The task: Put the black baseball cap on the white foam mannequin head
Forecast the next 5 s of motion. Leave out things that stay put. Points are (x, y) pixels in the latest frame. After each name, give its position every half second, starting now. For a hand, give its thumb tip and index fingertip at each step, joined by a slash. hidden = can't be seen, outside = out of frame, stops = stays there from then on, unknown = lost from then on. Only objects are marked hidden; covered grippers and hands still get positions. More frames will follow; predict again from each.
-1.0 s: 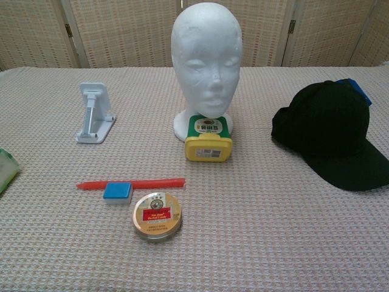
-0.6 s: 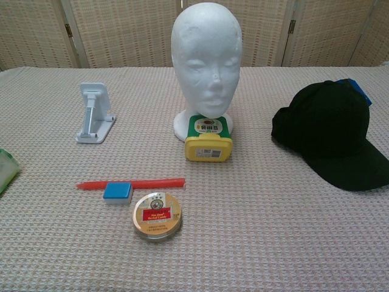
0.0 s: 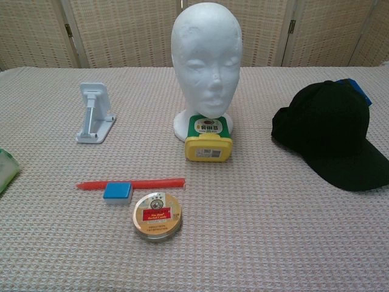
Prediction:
black baseball cap: (332, 133) (332, 133) (332, 133) (330, 133) (328, 131) (322, 116) (336, 77) (336, 7) (280, 0) (224, 0) (218, 0)
five-fingered robot hand: outside (388, 192)/(381, 142) (383, 189)/(367, 137) (373, 184)/(360, 140) (368, 178)/(356, 143) (370, 153)/(362, 136) outside outside outside outside (261, 6)/(249, 0)

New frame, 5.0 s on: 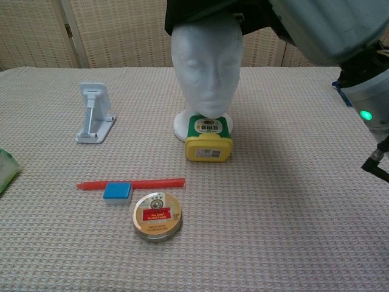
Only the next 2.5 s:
black baseball cap: (218, 0) (215, 19) (205, 29) (210, 38) stops
five-fingered robot hand: (261, 6)/(249, 0) (251, 40)/(238, 16) (234, 43)/(220, 21) (258, 78)/(211, 10) (368, 92)/(354, 0) outside

